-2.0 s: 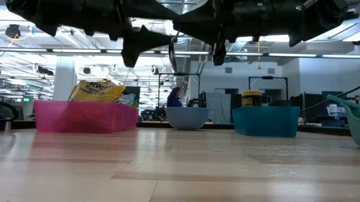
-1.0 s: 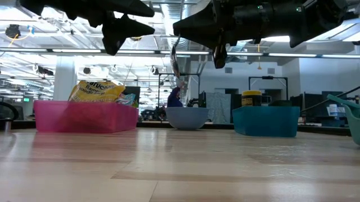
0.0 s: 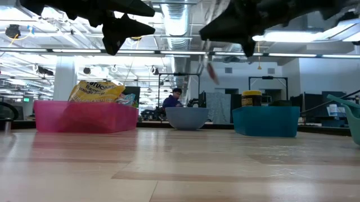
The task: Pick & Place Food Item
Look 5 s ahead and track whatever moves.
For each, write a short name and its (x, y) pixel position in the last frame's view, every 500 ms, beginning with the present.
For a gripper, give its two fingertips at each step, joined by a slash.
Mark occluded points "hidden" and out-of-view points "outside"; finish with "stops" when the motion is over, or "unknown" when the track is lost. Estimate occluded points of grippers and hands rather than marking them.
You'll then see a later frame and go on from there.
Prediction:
metal spoon: (209, 45) (244, 34) (300, 43) (339, 59) (353, 79) (358, 83) (358, 88) (358, 95) (358, 101) stops
robot's right gripper: (200, 35)/(201, 36) (234, 22)/(234, 23) (281, 32)/(281, 33) (330, 60)/(330, 61) outside outside outside outside outside outside outside

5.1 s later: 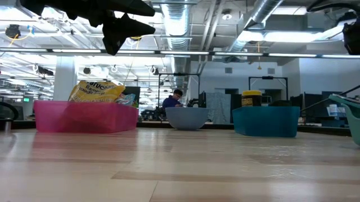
robot's left gripper: (154, 29)/(154, 14) (154, 29)/(154, 14) (154, 29)/(154, 14) (154, 29)/(154, 14) (154, 29)/(154, 14) (154, 29)/(154, 14) (154, 29)/(154, 14) (154, 29)/(154, 14) (165, 23)/(166, 12) (145, 11)/(145, 1) (133, 12)/(132, 8)
robot's right gripper: outside outside outside (279, 31)/(279, 31) outside outside outside outside outside (205, 5)/(205, 6) (205, 3)/(205, 3)

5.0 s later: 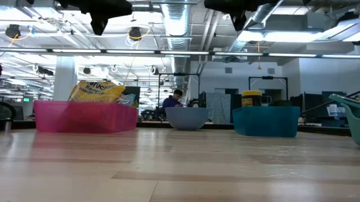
robot's left gripper: (133, 12)/(132, 8) (136, 19)/(136, 19) (136, 19)/(136, 19) (136, 19)/(136, 19) (136, 19)/(136, 19) (136, 19)/(136, 19) (136, 19)/(136, 19) (136, 19)/(136, 19) (136, 19)/(136, 19) (133, 11)/(133, 11) outside
robot's right gripper: (205, 3)/(205, 3) (191, 32)/(191, 32) outside outside outside outside (293, 2)/(293, 2) (287, 16)/(286, 16) (282, 31)/(282, 31) (281, 51)/(281, 51) (281, 51)/(281, 51)

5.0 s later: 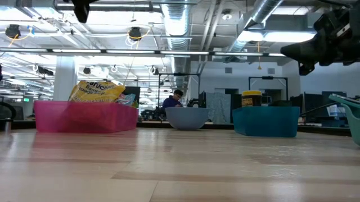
robot's left gripper: outside outside outside outside outside outside outside outside (87, 10)/(87, 10) (89, 23)/(88, 23) (89, 39)/(88, 39)

